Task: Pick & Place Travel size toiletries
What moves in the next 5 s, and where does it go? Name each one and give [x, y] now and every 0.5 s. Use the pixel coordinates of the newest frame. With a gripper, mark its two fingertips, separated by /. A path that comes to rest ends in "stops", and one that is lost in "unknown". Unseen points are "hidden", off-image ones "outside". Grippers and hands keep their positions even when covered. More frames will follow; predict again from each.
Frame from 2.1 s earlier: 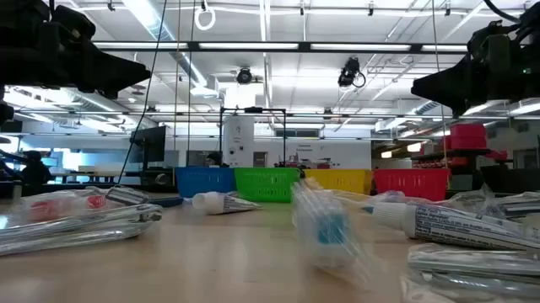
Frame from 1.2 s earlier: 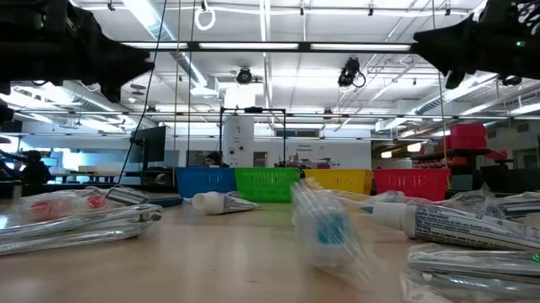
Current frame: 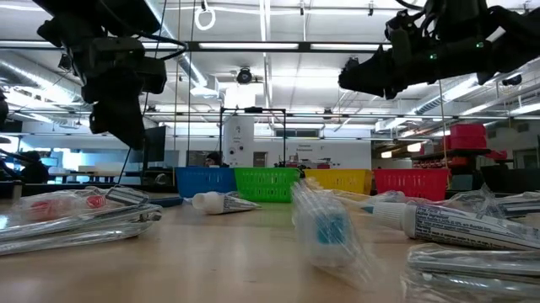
blue razor: [145, 199] [145, 199] [145, 199] [145, 199] [142, 199] [145, 186] [183, 134] [201, 152] hidden hidden hidden
robot's left gripper: [141, 149]/[145, 139] [170, 176]/[174, 163] [170, 195]/[177, 188] [171, 200]/[178, 197] [169, 208]/[174, 208] [175, 202]/[177, 202] [216, 112]/[218, 111] [222, 148]/[224, 147] [230, 169]/[234, 168] [227, 170]/[235, 170] [245, 127]/[251, 124]

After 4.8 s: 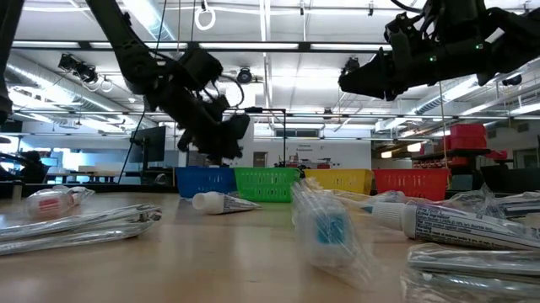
small toothpaste tube: [214, 198] [214, 198] [214, 198] [214, 198] [214, 198] [215, 198] [218, 197] [254, 161] [269, 149] hidden hidden
robot's left gripper: [235, 155]/[242, 153] [252, 117]/[258, 113] [219, 149]/[229, 144] [206, 150]/[217, 146] [201, 181]/[213, 182] [206, 206]/[218, 209] [211, 208]/[215, 209] [247, 169]/[250, 169] [272, 145]/[276, 143] [269, 186]/[274, 185] [273, 175]/[281, 174]
robot's right gripper: [339, 82]/[341, 88] [339, 82]/[341, 88] [339, 82]/[341, 88] [339, 82]/[341, 88] [339, 82]/[341, 88] [339, 82]/[341, 88] [339, 83]/[341, 89] [340, 86]/[341, 91] [340, 87]/[341, 92] [339, 89]/[341, 94] [340, 94]/[342, 98]

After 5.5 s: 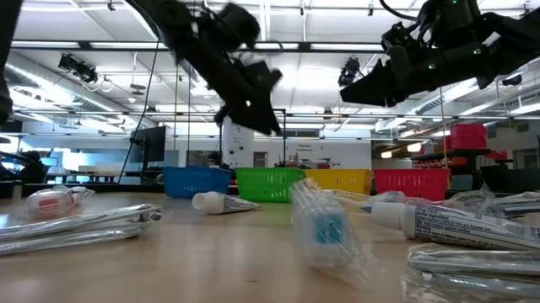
small clear toiletry packet: [385, 199] [385, 199] [385, 199] [385, 199] [382, 197] [379, 195] [373, 190] [352, 176] [337, 169] hidden hidden
robot's left gripper: [270, 131]/[277, 128] [224, 83]/[227, 79] [203, 90]/[206, 85] stops
robot's right gripper: [340, 94]/[342, 99] [347, 80]/[341, 89] [351, 102]/[337, 110] [375, 188]/[355, 184] [395, 209]/[367, 201] [394, 211]/[379, 208] [332, 179]/[329, 180] [308, 140]/[312, 140] [326, 170]/[331, 170] [334, 179]/[339, 178] [336, 189]/[342, 188]

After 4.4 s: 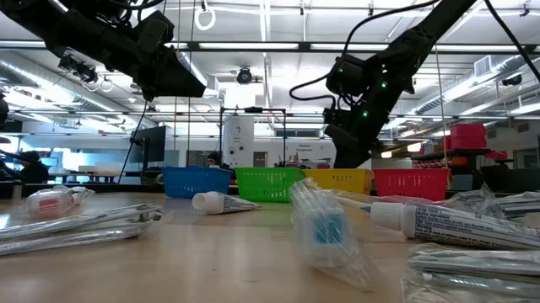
plastic-wrapped toothbrush: [403, 205] [403, 205] [403, 205] [403, 205] [403, 205] [403, 205] [397, 204] [379, 146] [380, 118] [400, 141] [404, 169]
robot's right gripper: [334, 178]/[339, 178] [336, 187]/[342, 186] [333, 178]/[342, 177] [321, 140]/[326, 146] [345, 126]/[339, 144] [357, 207]/[355, 208] [354, 215]/[354, 215] [338, 170]/[339, 171] [359, 101]/[362, 102] [389, 145]/[392, 145] [392, 170]/[396, 170]

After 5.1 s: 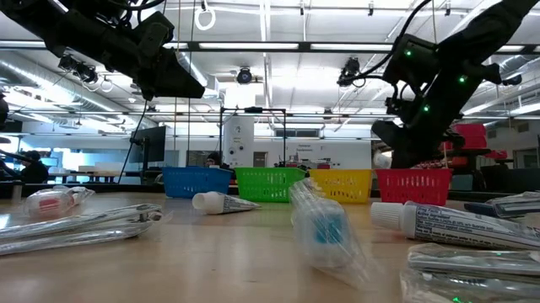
blue razor: [501, 209] [501, 209] [501, 209] [501, 209] [501, 209] [501, 209] [501, 209] [471, 207] [381, 176] [271, 79] [261, 40]
robot's left gripper: [202, 94]/[204, 90] [202, 94]/[204, 90] [201, 95]/[204, 91] [202, 95]/[204, 91] [202, 93]/[205, 88] [203, 91]/[206, 87] [203, 91]/[206, 86] [203, 91]/[206, 86] [203, 91]/[206, 86] [205, 88]/[206, 81] [226, 68]/[225, 59]
robot's right gripper: [392, 172]/[397, 172] [385, 168]/[398, 167] [327, 104]/[337, 110] [320, 92]/[318, 104] [353, 54]/[331, 70] [493, 162]/[445, 163] [518, 211]/[467, 208] [482, 216]/[461, 214] [378, 177]/[374, 176] [267, 71]/[268, 72] [259, 34]/[260, 36]

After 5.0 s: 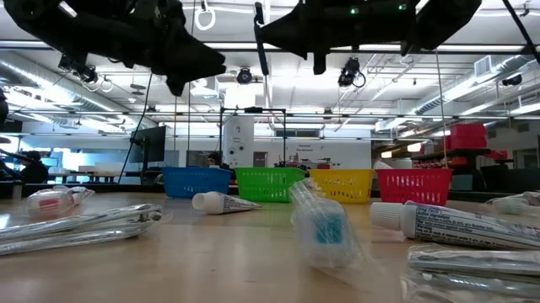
blue razor: [261, 40] [252, 43] [247, 39] [241, 36] [240, 42] [228, 80] [202, 127] [194, 148] [193, 147] hidden hidden
robot's left gripper: [226, 68]/[225, 59] [245, 68]/[244, 52] [252, 51]/[252, 34] [251, 59]/[251, 50] [251, 61]/[251, 57] [238, 96]/[240, 93] [199, 153]/[202, 153] [190, 165]/[193, 165] [188, 154]/[190, 154] [184, 181]/[187, 181] [192, 175]/[200, 175]
robot's right gripper: [259, 34]/[260, 36] [251, 37]/[252, 39] [244, 26]/[245, 29] [237, 28]/[238, 30] [239, 35]/[240, 38] [247, 71]/[253, 75] [267, 131]/[273, 131] [267, 130]/[272, 131] [266, 129]/[272, 130] [262, 126]/[268, 127] [257, 126]/[263, 131]

